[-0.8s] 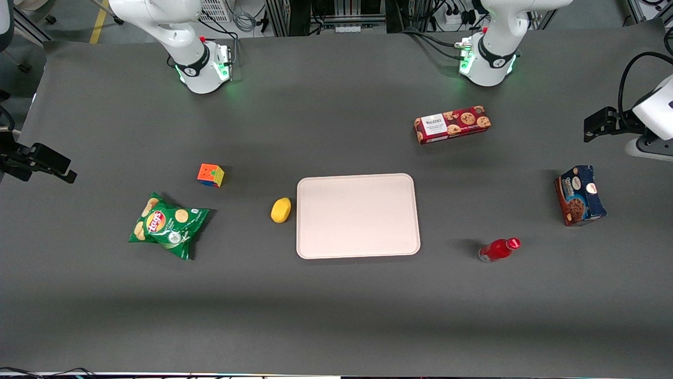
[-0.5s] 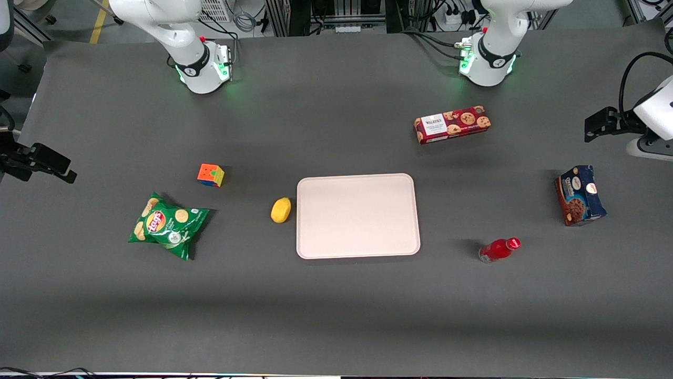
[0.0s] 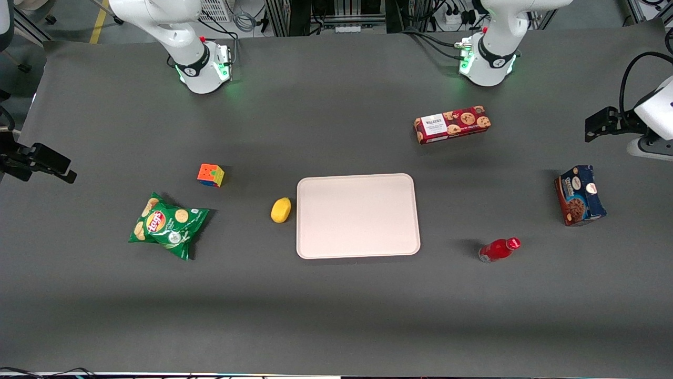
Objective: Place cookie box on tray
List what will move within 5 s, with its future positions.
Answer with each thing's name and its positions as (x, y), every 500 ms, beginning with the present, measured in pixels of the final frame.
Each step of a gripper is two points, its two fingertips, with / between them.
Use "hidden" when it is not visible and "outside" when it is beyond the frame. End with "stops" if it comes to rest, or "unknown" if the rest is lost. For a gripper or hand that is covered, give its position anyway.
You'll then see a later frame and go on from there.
right gripper: (586, 122)/(586, 140) (586, 122)/(586, 140) (587, 122)/(587, 140) (587, 122)/(587, 140) (587, 122)/(587, 141) (587, 122)/(587, 141) (594, 116)/(595, 133) (608, 117)/(617, 129) (605, 156)/(629, 159) (585, 176)/(606, 180) (580, 186)/(601, 190)

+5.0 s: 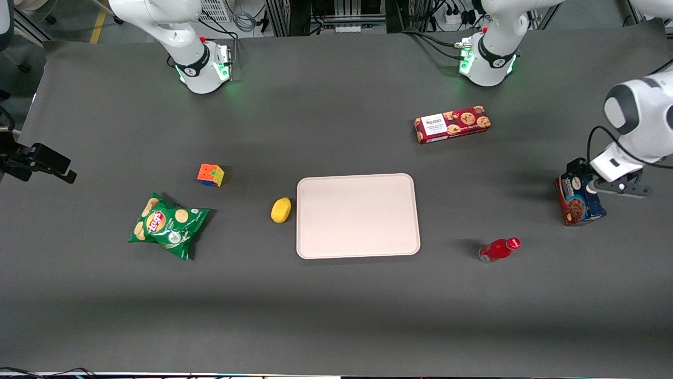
blue cookie box: (580, 196) (579, 199) (598, 194) (580, 145) (466, 172) (424, 194) (414, 201) (409, 204) stops
right gripper: (580, 186)/(600, 191) (580, 192)/(594, 197) (601, 186)/(615, 194) (589, 133)/(602, 144) (474, 165)/(477, 179) (427, 190)/(429, 203) (417, 197)/(419, 209) (411, 199)/(413, 212) (411, 204)/(414, 216) (480, 165)/(484, 180) (559, 123)/(562, 140)

